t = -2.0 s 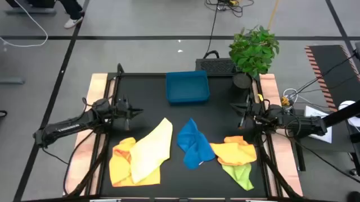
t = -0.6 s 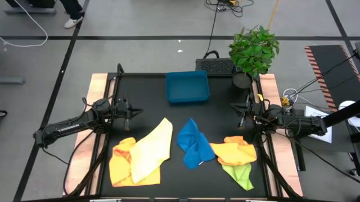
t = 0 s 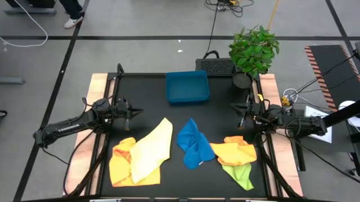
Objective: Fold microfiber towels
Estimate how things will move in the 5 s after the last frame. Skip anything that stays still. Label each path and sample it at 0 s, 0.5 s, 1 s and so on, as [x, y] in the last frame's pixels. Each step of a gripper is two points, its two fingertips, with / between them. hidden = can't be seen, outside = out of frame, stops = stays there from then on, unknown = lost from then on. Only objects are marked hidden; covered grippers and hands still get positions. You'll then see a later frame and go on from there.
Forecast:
right gripper: [230, 105]/[230, 104] [230, 105]/[230, 104] [230, 105]/[230, 104] [230, 105]/[230, 104] [230, 105]/[230, 104] [230, 105]/[230, 104] [230, 105]/[230, 104] [230, 105]/[230, 104] [229, 106]/[229, 105] [225, 117]/[225, 115] [219, 124]/[219, 123]

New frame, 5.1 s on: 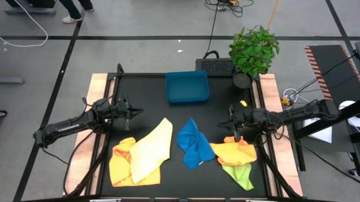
yellow microfiber towel: [152, 149] [152, 149] [152, 149] [152, 149] [152, 149] [152, 149] [153, 150] [157, 150] [161, 150] [165, 152] [169, 158]
left gripper: [143, 111]/[143, 109] [143, 111]/[143, 109] [143, 111]/[143, 109] [143, 111]/[143, 109] [143, 111]/[143, 109] [143, 111]/[143, 109] [143, 110]/[143, 109] [143, 113]/[143, 111] [146, 133]/[146, 130] [148, 150]/[148, 147] [149, 157]/[150, 154]
right gripper: [218, 125]/[218, 124] [200, 126]/[200, 123] [182, 126]/[181, 119] [171, 125]/[171, 118] [169, 126]/[170, 120] [168, 127]/[169, 123] [171, 127]/[171, 126] [181, 131]/[181, 129] [189, 133]/[189, 131] [196, 138]/[196, 136] [204, 155]/[204, 153]

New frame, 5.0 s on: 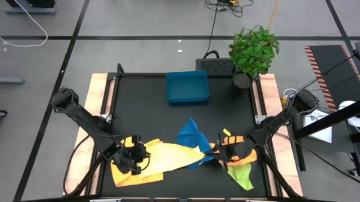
yellow microfiber towel: [169, 158] [173, 160] [189, 152] [196, 150] [196, 150] [196, 151] [196, 151] [196, 151] [184, 142] [167, 136] [159, 136]
orange microfiber towel: [136, 163] [137, 162] [136, 160] [134, 150] [131, 139] stops
blue microfiber towel: [195, 145] [195, 145] [195, 145] [195, 145] [195, 145] [195, 145] [195, 145] [195, 145] [193, 145] [184, 146] [182, 146]
left gripper: [149, 157]/[150, 154] [149, 165]/[150, 157] [142, 170]/[144, 162] [141, 160]/[142, 157] [146, 152]/[147, 146] [172, 153]/[174, 146] [176, 151]/[178, 147] [181, 149]/[181, 148] [163, 138]/[163, 137] [143, 128]/[143, 127] [138, 122]/[138, 121]
right gripper: [204, 155]/[204, 153] [210, 160]/[210, 159] [222, 141]/[221, 136] [225, 138]/[222, 134] [222, 137]/[221, 135] [223, 139]/[222, 136] [222, 139]/[221, 136] [222, 139]/[221, 136] [214, 144]/[215, 138] [203, 149]/[202, 143] [188, 155]/[187, 146]

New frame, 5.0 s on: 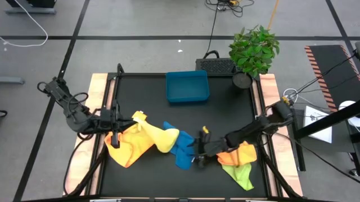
yellow microfiber towel: [159, 136] [164, 135] [165, 141] [165, 140] [167, 140] [165, 150] [164, 152] [164, 154] [164, 154] [163, 154] [166, 146]
blue microfiber towel: [182, 146] [185, 135] [190, 133] [190, 132] [204, 122] [208, 120] stops
left gripper: [138, 122]/[138, 121] [141, 128]/[141, 127] [145, 140]/[143, 136] [145, 141]/[142, 137] [144, 150]/[142, 145] [147, 166]/[146, 159] [147, 172]/[150, 167] [145, 176]/[147, 171] [145, 176]/[147, 171] [145, 174]/[147, 170] [146, 161]/[147, 159]
right gripper: [188, 155]/[187, 146] [192, 145]/[192, 143] [204, 140]/[203, 138] [198, 135]/[198, 132] [209, 127]/[209, 125] [200, 130]/[198, 125] [176, 136]/[178, 129] [156, 137]/[157, 127] [157, 137]/[157, 130] [160, 135]/[160, 132] [178, 128]/[178, 126]

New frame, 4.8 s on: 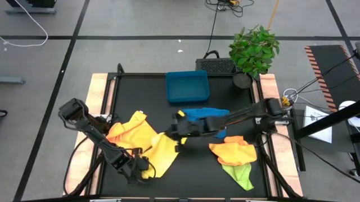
yellow microfiber towel: [163, 154] [171, 136] [179, 114] [178, 125] [178, 136] [177, 145] stops
left gripper: [146, 171]/[147, 169] [146, 147]/[147, 145] [142, 112]/[142, 110] [144, 133]/[144, 131] [145, 153]/[145, 151] [147, 170]/[147, 169] [150, 170]/[148, 168] [140, 172]/[137, 168] [135, 174]/[130, 166] [143, 170]/[137, 164] [147, 170]/[142, 166]
right gripper: [164, 134]/[164, 132] [192, 120]/[192, 118] [205, 105]/[205, 103] [208, 122]/[208, 120] [210, 139]/[210, 137] [211, 154]/[212, 152] [204, 156]/[209, 153] [204, 161]/[206, 156] [204, 165]/[205, 159] stops

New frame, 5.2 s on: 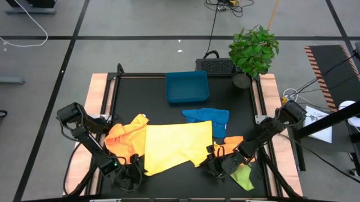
left gripper: [147, 172]/[143, 168] [139, 169]/[137, 165] [141, 171]/[137, 166] [146, 171]/[142, 168] [148, 174]/[146, 172] [146, 177]/[146, 175] [146, 177]/[146, 175] [146, 177]/[146, 175] [145, 173]/[145, 172] [143, 167]/[143, 165] [142, 160]/[141, 158]
right gripper: [200, 166]/[203, 159] [199, 166]/[202, 160] [199, 166]/[202, 160] [201, 167]/[204, 161] [199, 169]/[203, 162] [196, 169]/[195, 164] [199, 168]/[197, 163] [200, 166]/[199, 164] [198, 164]/[198, 162] [198, 159]/[198, 158] [199, 154]/[199, 153]

